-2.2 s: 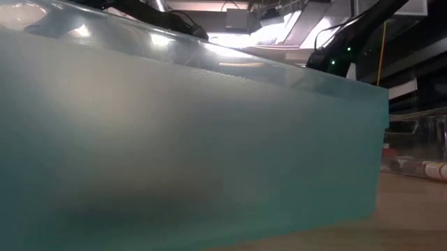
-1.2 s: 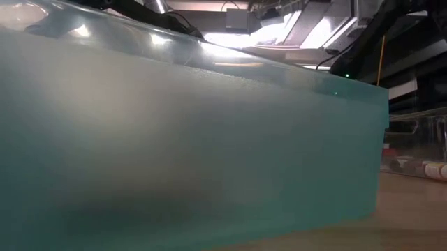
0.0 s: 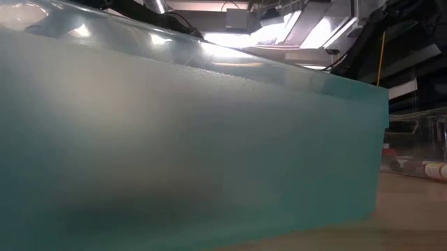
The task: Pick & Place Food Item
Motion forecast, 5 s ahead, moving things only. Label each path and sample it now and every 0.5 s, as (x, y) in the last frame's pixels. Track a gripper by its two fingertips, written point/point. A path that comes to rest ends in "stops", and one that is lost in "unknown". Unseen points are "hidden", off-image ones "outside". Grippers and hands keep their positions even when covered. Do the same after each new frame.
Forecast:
left gripper: (203, 101)/(217, 98) (204, 101)/(218, 98) (206, 101)/(220, 98) (202, 100)/(216, 97) (196, 99)/(212, 95) (190, 98)/(206, 95) (180, 103)/(197, 100) (170, 107)/(187, 104) (163, 108)/(180, 105) (157, 108)/(175, 105) (157, 108)/(175, 105)
right gripper: (321, 139)/(335, 142) (297, 122)/(313, 126) (274, 105)/(291, 109) (270, 103)/(288, 108) (271, 106)/(291, 110) (272, 109)/(293, 113) (274, 121)/(294, 124) (274, 134)/(295, 136) (276, 140)/(294, 142) (279, 145)/(292, 146) (280, 139)/(292, 141)

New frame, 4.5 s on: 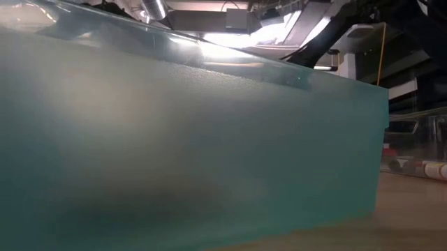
left gripper: (157, 108)/(175, 105) (157, 108)/(175, 105) (157, 108)/(175, 105) (157, 108)/(175, 105) (157, 108)/(175, 105) (157, 108)/(175, 105) (157, 108)/(175, 105) (166, 102)/(183, 98) (199, 80)/(217, 73) outside outside
right gripper: (279, 145)/(292, 146) (280, 139)/(292, 141) (281, 134)/(292, 136) (314, 89)/(327, 89) (348, 45)/(362, 43) (392, 27)/(410, 23) (413, 40)/(433, 40) (383, 50)/(412, 53) (298, 57)/(322, 65) (263, 15)/(305, 39) (269, 10)/(303, 37)

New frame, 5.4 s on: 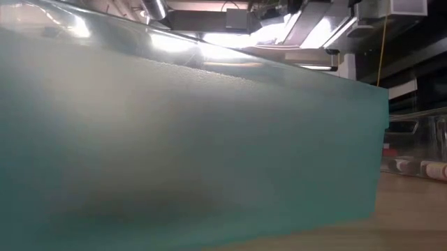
white marker pen: (427, 169) (427, 169) (427, 169) (427, 169) (427, 169) (427, 169) (427, 169) (419, 168) (411, 168) (407, 168) (407, 168)
right gripper: outside outside outside (336, 14)/(344, 49) (330, 36)/(325, 51) (338, 56)/(339, 71) (347, 77)/(353, 91) (353, 87)/(359, 100) (359, 98)/(366, 109) (363, 104)/(370, 115) (363, 104)/(370, 114)

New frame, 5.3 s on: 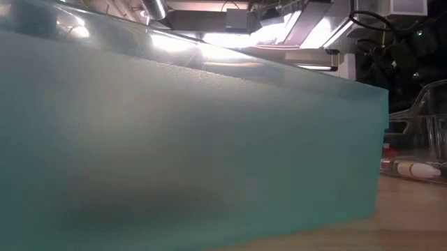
right gripper: (363, 103)/(370, 114) (347, 59)/(341, 70) (359, 28)/(349, 43) stops

